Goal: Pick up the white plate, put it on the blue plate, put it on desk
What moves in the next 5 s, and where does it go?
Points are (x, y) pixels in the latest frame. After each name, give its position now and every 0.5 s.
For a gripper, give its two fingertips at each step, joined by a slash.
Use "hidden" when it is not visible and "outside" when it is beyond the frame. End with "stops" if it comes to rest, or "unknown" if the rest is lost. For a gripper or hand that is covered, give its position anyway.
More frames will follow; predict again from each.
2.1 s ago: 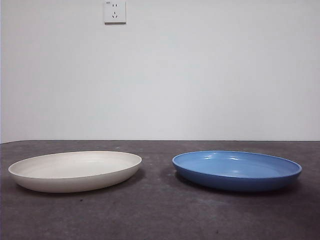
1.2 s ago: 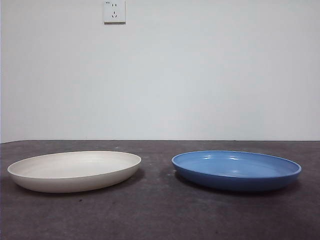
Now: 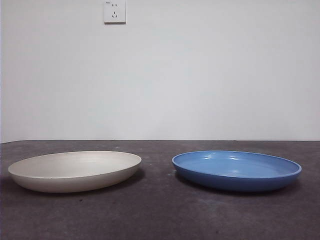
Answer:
white plate: (75, 172) (75, 172) (75, 172) (75, 172) (75, 172) (75, 172) (75, 172) (81, 172) (84, 141) (120, 96) (175, 104)
left gripper: outside outside (34, 49)/(2, 67) (54, 106)/(12, 120) (61, 140)/(21, 151) (59, 157)/(20, 164) (45, 163)/(28, 162) (38, 165)/(33, 163) (39, 132)/(36, 129) (74, 90)/(72, 88) (125, 99)/(123, 97)

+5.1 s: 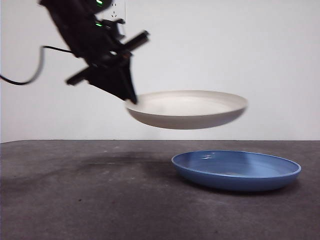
white plate: (186, 109) (219, 131) (235, 156) (235, 161) stops
left gripper: (136, 104)/(134, 102) (166, 124)/(164, 122) (183, 144)/(176, 145) (195, 137)/(168, 146) (171, 67)/(141, 77) (111, 0)/(87, 11) (80, 0)/(61, 14) (77, 0)/(58, 13) stops
right gripper: outside outside outside outside outside outside outside (300, 63)/(319, 75) (283, 99)/(319, 110) (268, 139)/(309, 150) (270, 156)/(299, 162)

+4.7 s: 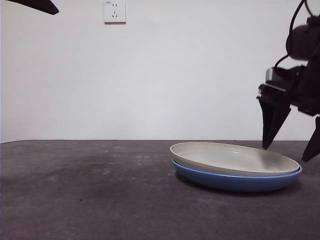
white plate: (235, 161) (235, 161) (234, 162) (233, 154) (228, 123) (198, 96) (166, 113) (156, 142) (155, 155) (154, 158) (154, 158)
blue plate: (237, 171) (237, 171) (236, 171) (234, 164) (230, 132) (199, 105) (167, 123) (158, 153) (156, 164) (156, 167) (156, 167)
right gripper: (265, 149)/(304, 160) (273, 159)/(296, 163) (279, 165)/(289, 164) (281, 156)/(285, 154) (276, 122)/(280, 121) (246, 102)/(250, 101) (214, 120)/(218, 120) (206, 148)/(210, 148) (202, 156)/(212, 159) (199, 144)/(216, 152) (210, 96)/(229, 108)

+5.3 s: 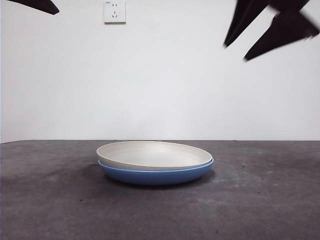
right gripper: (225, 47)/(245, 60) (275, 7)/(294, 24) (294, 0)/(310, 6) (293, 0)/(307, 2) outside outside outside outside outside outside outside

